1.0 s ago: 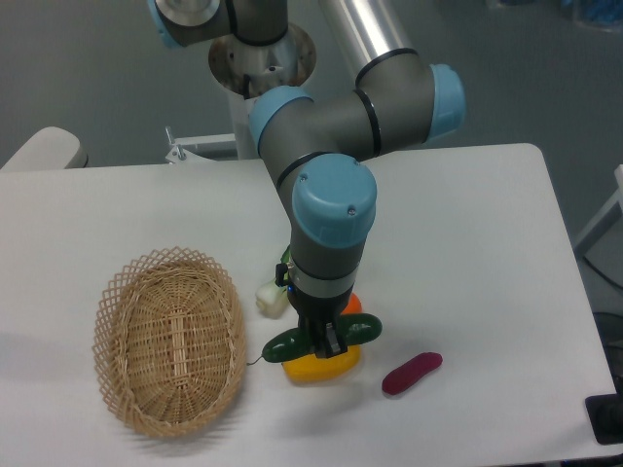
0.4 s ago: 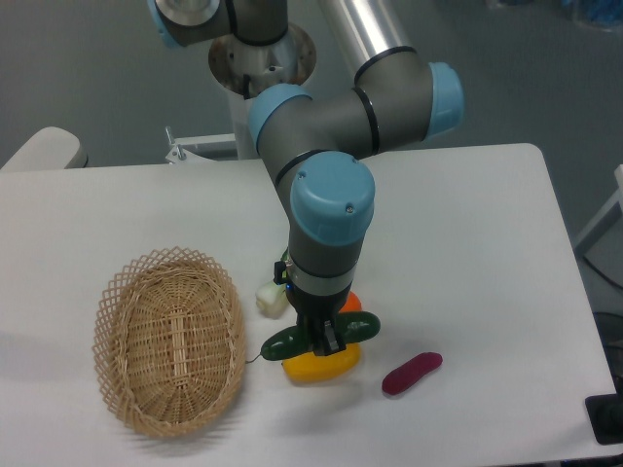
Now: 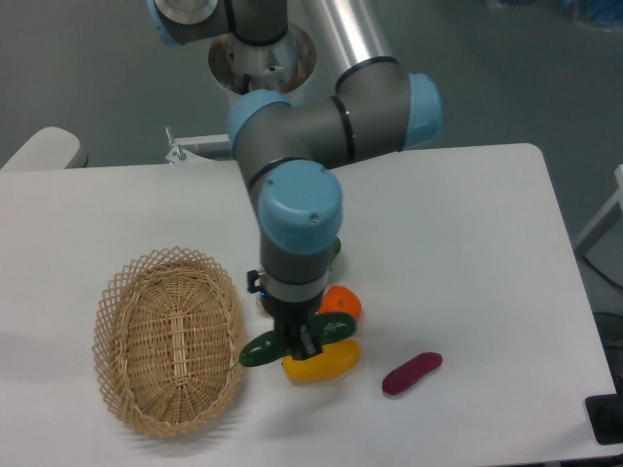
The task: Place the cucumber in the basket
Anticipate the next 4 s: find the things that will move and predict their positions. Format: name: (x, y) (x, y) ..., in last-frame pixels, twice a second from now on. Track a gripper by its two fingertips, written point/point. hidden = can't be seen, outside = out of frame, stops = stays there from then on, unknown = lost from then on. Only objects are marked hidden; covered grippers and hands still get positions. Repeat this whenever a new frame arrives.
dark green cucumber: (298, 340) (238, 316) (180, 309) (164, 323) (161, 330) (165, 338) stops
gripper: (290, 350)/(283, 335) (236, 327)/(225, 315) (180, 318)/(165, 311) (158, 338)/(144, 332) (161, 342)/(147, 337) (177, 348)/(127, 329) (210, 375)/(153, 357) (330, 382)/(279, 346) (453, 357)/(412, 310)

